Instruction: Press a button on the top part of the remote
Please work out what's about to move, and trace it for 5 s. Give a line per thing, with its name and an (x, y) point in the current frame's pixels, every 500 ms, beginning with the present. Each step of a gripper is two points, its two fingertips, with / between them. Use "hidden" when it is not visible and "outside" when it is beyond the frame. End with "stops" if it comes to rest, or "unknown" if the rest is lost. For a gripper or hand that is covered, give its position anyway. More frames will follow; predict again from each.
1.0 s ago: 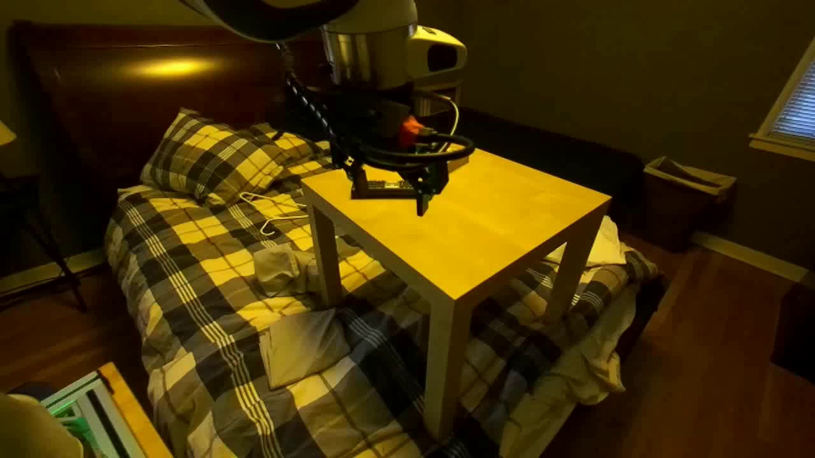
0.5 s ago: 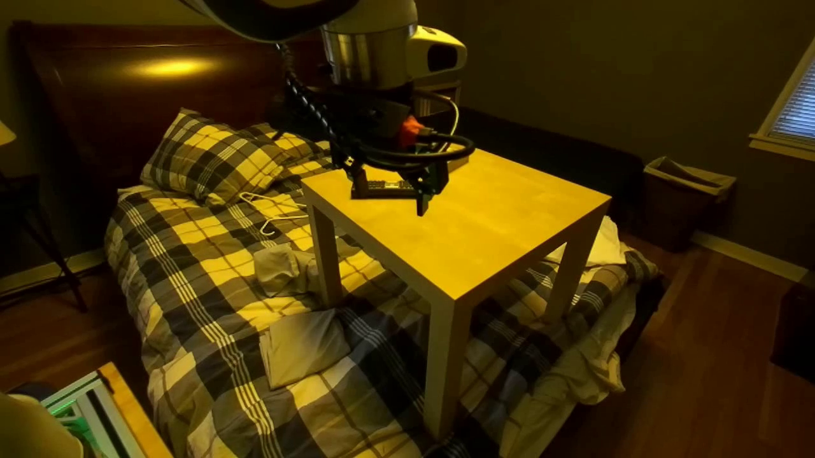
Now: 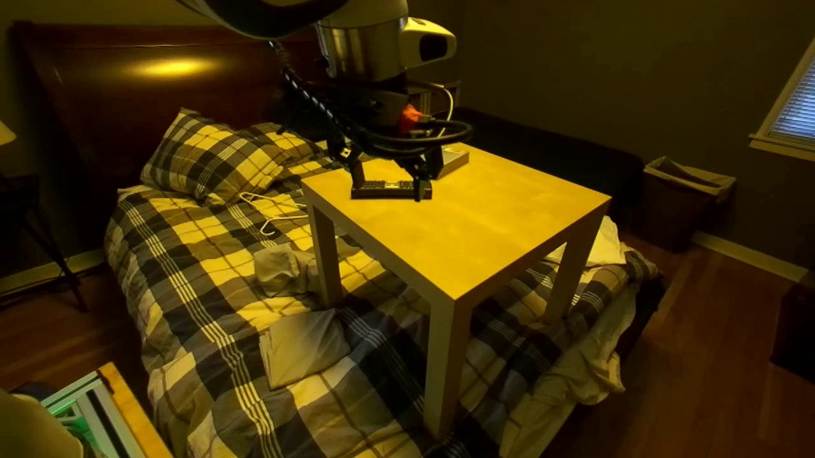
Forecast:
gripper: (419, 199)/(363, 188) (405, 151)/(356, 151) (402, 142)/(361, 144) (409, 151)/(395, 153) (418, 164)/(418, 164) (422, 172)/(422, 172) (426, 178)/(425, 178) stops

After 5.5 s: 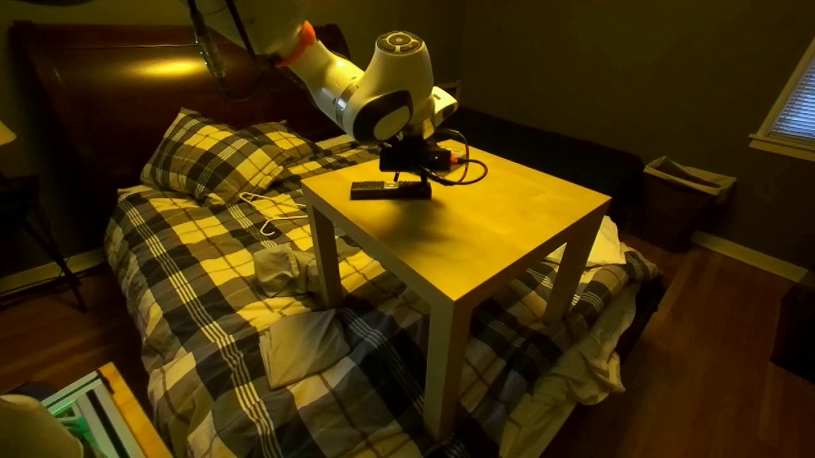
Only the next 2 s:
gripper: (425, 180)/(425, 180) (428, 179)/(428, 179) (428, 157)/(425, 157) (420, 140)/(389, 137) (432, 117)/(379, 112)

